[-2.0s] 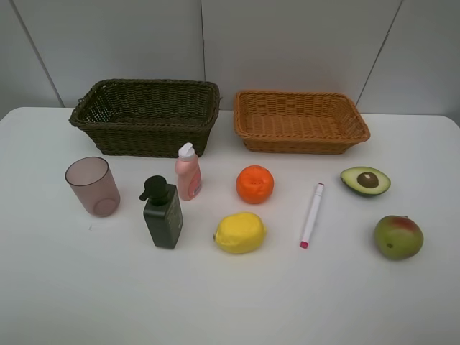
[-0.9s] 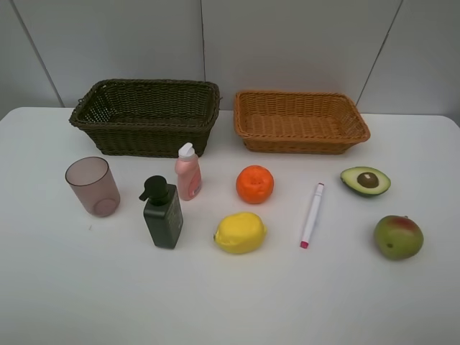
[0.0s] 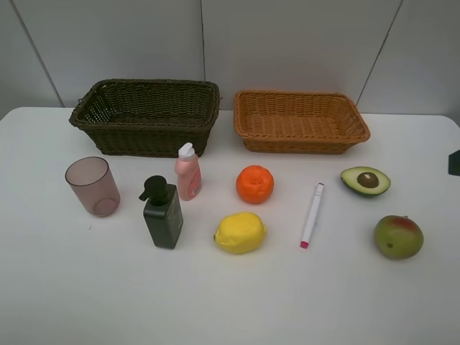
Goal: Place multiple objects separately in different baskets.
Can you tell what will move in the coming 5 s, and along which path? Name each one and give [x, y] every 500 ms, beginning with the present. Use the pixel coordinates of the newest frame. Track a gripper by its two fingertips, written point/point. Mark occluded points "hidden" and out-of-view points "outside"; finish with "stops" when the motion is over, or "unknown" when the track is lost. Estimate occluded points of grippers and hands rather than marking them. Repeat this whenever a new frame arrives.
green-red mango: [398, 237] [398, 237] [398, 237] [398, 237] [398, 237] [398, 237] [398, 237] [399, 238] [403, 234] [415, 216] [417, 169]
black robot gripper: [449, 173]/[459, 190] [411, 188]/[459, 211] [392, 201]/[459, 226] [382, 211]/[453, 236] [372, 222]/[440, 246] [362, 233]/[428, 256] [363, 239]/[424, 259] [369, 241]/[420, 256] [373, 238]/[424, 251] [382, 222]/[436, 232] [384, 179]/[437, 179]

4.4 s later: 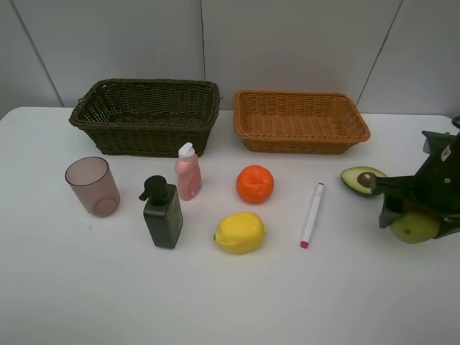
green-red mango: [415, 221] [417, 175] [415, 129] [395, 91] [375, 90] [356, 103] [337, 116] [329, 121] [324, 121] [320, 122] [320, 122]
black robot gripper: [382, 227]/[436, 238] [384, 185]/[437, 186] [382, 143]/[434, 136] [364, 105]/[409, 99] [348, 102]/[389, 99] [333, 114]/[370, 112] [318, 126]/[351, 126] [314, 126]/[347, 125] [314, 120]/[351, 118] [314, 114]/[355, 111] [338, 103]/[383, 92]

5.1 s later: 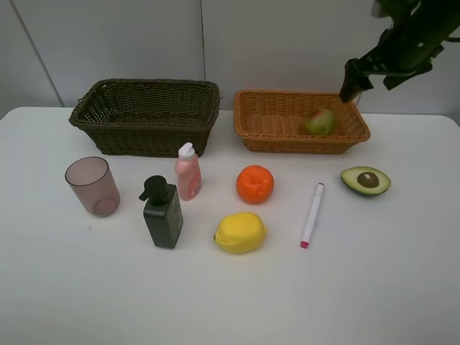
black robot gripper: [343, 101]/[388, 89] [360, 153]/[392, 137] [372, 173]/[400, 160] [373, 180]/[400, 169] [360, 194]/[385, 180] [352, 198]/[377, 183] [347, 197]/[374, 181] [355, 196]/[379, 181] [366, 196]/[386, 182] stops

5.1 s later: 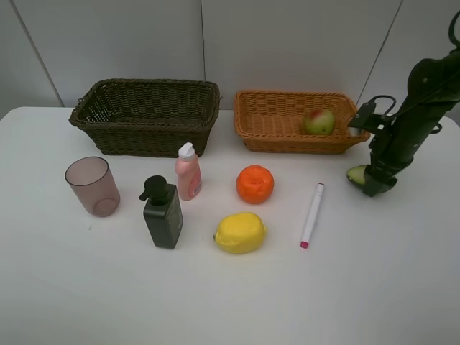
avocado half: [371, 179] [380, 159] [374, 107] [306, 68] [291, 85] [285, 96] [266, 117] stops
black robot gripper: [368, 196]/[388, 182] [378, 178]/[400, 163] [368, 128]/[394, 114] [300, 89]/[322, 78] [285, 103]/[304, 94] [277, 110]/[295, 104] [268, 111]/[287, 108] [268, 111]/[287, 108] [268, 111]/[287, 106] [271, 90]/[311, 85] [260, 120]/[301, 115]

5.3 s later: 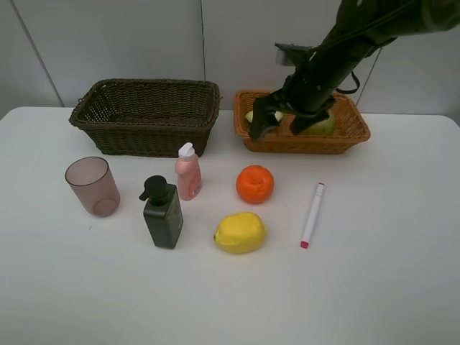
orange fruit: [254, 184] [254, 184] [254, 184] [254, 184] [254, 184] [256, 185] [256, 185] [257, 187] [260, 177] [271, 148] [288, 112]
black robot gripper: [254, 139]/[295, 134] [250, 162]/[291, 153] [239, 176]/[281, 166] [233, 186]/[274, 174] [234, 192]/[275, 179] [238, 191]/[274, 179] [239, 191]/[274, 179] [239, 193]/[276, 181] [242, 184]/[280, 170] [254, 155]/[291, 141] [270, 120]/[305, 107]

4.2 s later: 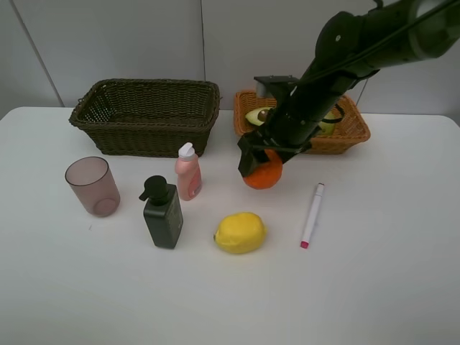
avocado half: [264, 118] [264, 118] [264, 118] [264, 118] [264, 118] [264, 118] [253, 111] stops
orange fruit: [262, 169] [278, 134] [295, 98] [299, 92] [295, 96] [295, 98] [282, 117] stops
black robot gripper: [244, 176]/[282, 162] [260, 141]/[297, 128] [277, 105]/[311, 93] [283, 98]/[315, 87] [278, 102]/[310, 91] [277, 103]/[310, 92] [274, 105]/[314, 93] [276, 113]/[317, 99] [291, 123]/[335, 114] [302, 142]/[349, 134] [299, 180]/[345, 174]

